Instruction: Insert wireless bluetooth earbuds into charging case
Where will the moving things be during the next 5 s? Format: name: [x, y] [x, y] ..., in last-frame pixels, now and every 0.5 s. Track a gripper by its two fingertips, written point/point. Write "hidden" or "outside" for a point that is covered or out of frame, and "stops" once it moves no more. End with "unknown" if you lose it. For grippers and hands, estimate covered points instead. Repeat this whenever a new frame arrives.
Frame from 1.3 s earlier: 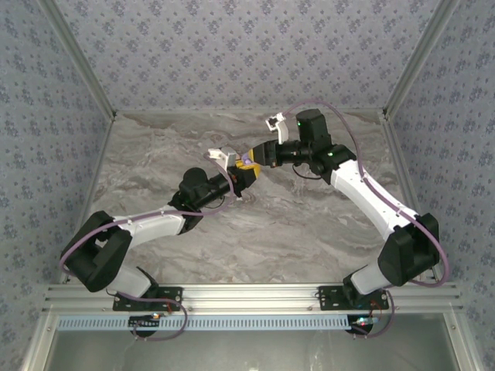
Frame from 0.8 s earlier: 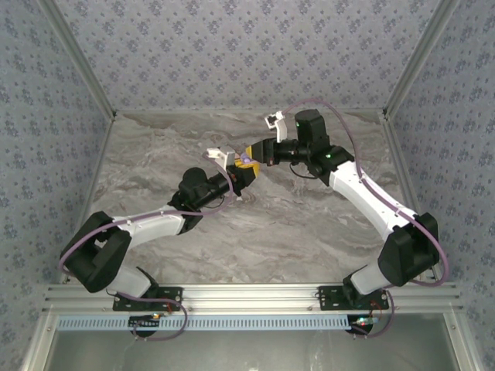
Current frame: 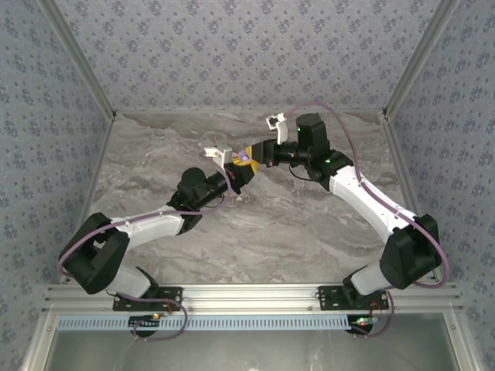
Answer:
purple charging case: [244, 157] [245, 158] [245, 158] [250, 160] [258, 166] [263, 172] [265, 173] [266, 172] [265, 175] [261, 172] [251, 165]
purple earbud: [245, 156] [245, 157] [246, 158] [251, 159] [260, 165] [265, 171] [267, 172] [268, 171] hidden hidden hidden
purple earbud: [244, 158] [245, 160] [245, 161] [250, 162] [258, 168] [263, 174] [264, 175] [265, 175] hidden hidden hidden
robot's left gripper: [253, 158]/[256, 160] [252, 158]/[255, 160] [253, 161]/[256, 163] [254, 162]/[258, 165] [262, 169]/[265, 173] [269, 175]/[270, 180] [270, 176]/[272, 181] [271, 175]/[272, 180] [271, 175]/[272, 179] [265, 173]/[267, 176] [252, 167]/[256, 168]
robot's right gripper: [247, 151]/[249, 150] [249, 153]/[252, 152] [249, 157]/[254, 155] [256, 159]/[266, 156] [280, 155]/[288, 154] [274, 166]/[277, 165] [267, 172]/[269, 171] [268, 170]/[270, 169] [270, 166]/[272, 165] [277, 162]/[281, 160] [294, 165]/[300, 165]

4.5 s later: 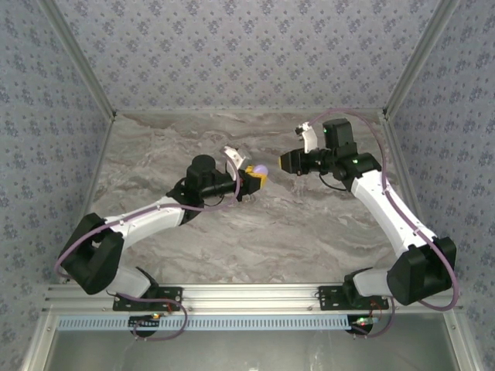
purple charging case: [261, 172] [250, 165] hidden hidden hidden [238, 180] stops
robot's left gripper: [263, 172]/[266, 175] [251, 166]/[255, 167] [244, 174]/[248, 174] [243, 180]/[247, 179] [240, 182]/[244, 181] [231, 181]/[245, 178] [209, 173]/[227, 171] [170, 175]/[192, 172] [147, 178]/[172, 176] [144, 177]/[170, 177] [145, 173]/[169, 172]
robot's right gripper: [279, 161]/[284, 160] [295, 165]/[300, 165] [298, 168]/[304, 168] [298, 171]/[305, 171] [298, 172]/[304, 172] [298, 172]/[308, 173] [307, 175]/[318, 176] [324, 177]/[339, 179] [332, 178]/[352, 181] [331, 175]/[350, 176] [333, 175]/[352, 176]

